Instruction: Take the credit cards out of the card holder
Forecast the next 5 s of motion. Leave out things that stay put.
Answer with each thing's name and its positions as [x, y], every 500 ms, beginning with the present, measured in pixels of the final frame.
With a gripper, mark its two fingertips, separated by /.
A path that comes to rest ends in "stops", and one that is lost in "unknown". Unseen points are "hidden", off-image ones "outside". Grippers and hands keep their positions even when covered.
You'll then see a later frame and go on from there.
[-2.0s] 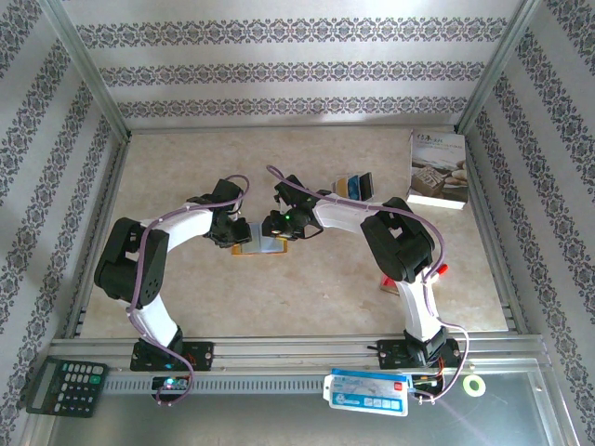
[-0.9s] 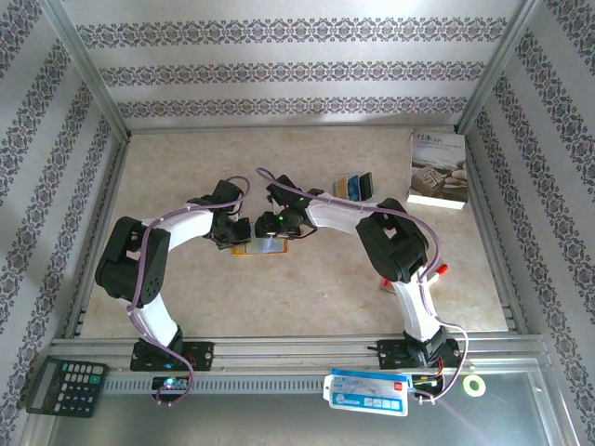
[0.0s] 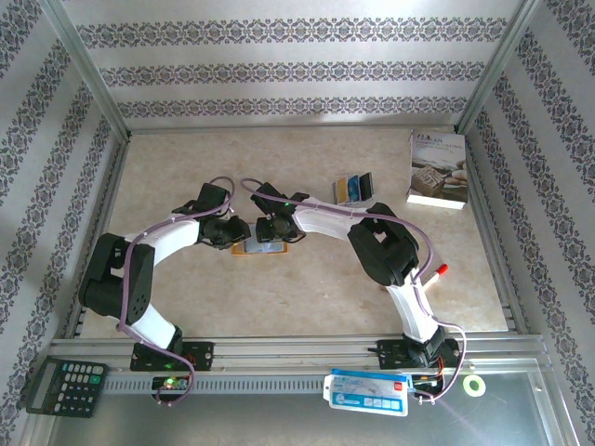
robot's left gripper: [243, 239]/[248, 236] [244, 248]/[250, 245] [251, 244]/[257, 240] [262, 233]/[267, 229] [278, 235]/[285, 229] [268, 226]/[276, 219] [247, 231]/[251, 228] stops
robot's right gripper: [266, 237]/[278, 236] [266, 237]/[277, 236] [266, 237]/[277, 236] [275, 217]/[289, 220] [290, 215]/[304, 219] [289, 215]/[301, 219] [271, 230]/[277, 232] [269, 232]/[273, 234] stops

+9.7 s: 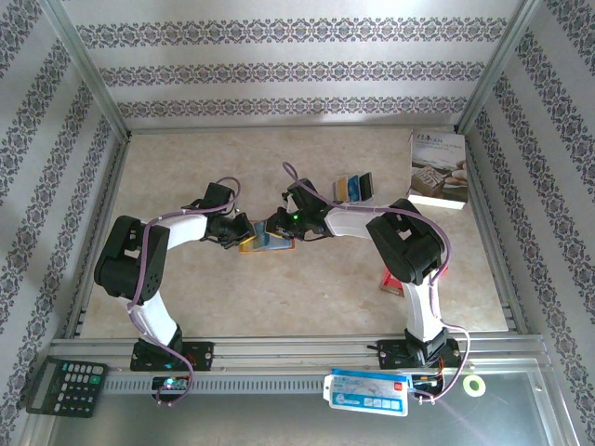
blue credit card: [263, 233] [275, 224] [292, 213] [332, 193] [362, 179] [358, 185] stops
robot's left gripper: [252, 237]/[253, 236] [251, 237]/[254, 235] [248, 224]/[254, 221] [228, 221]/[247, 210] [218, 222]/[244, 211] [219, 226]/[245, 214] [222, 229]/[248, 218] [244, 228]/[261, 222] [247, 235]/[255, 232] [252, 237]/[257, 236] [257, 236]/[260, 235]
robot's right gripper: [267, 231]/[270, 232] [274, 231]/[274, 231] [293, 211]/[293, 211] [343, 185]/[343, 185] [367, 177]/[367, 177] [360, 182]/[360, 182] [357, 182]/[362, 183] [343, 185]/[352, 187] [288, 223]/[298, 225] [284, 236]/[294, 238] [282, 234]/[291, 236]

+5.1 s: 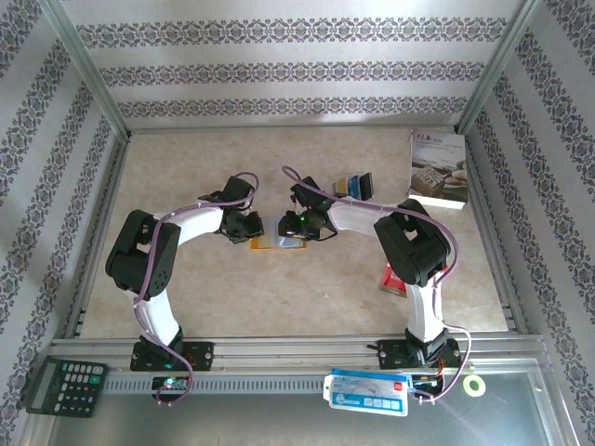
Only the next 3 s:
robot's left gripper: [257, 236]/[261, 235] [259, 228]/[263, 227] [185, 200]/[217, 191] [136, 232]/[169, 216] [152, 227]/[185, 218] [171, 214]/[202, 212] [172, 209]/[204, 207]
robot's right gripper: [282, 234]/[291, 236] [282, 226]/[292, 228] [332, 182]/[359, 188] [402, 205]/[437, 215] [409, 218]/[443, 228] [392, 209]/[424, 212] [390, 205]/[422, 207]

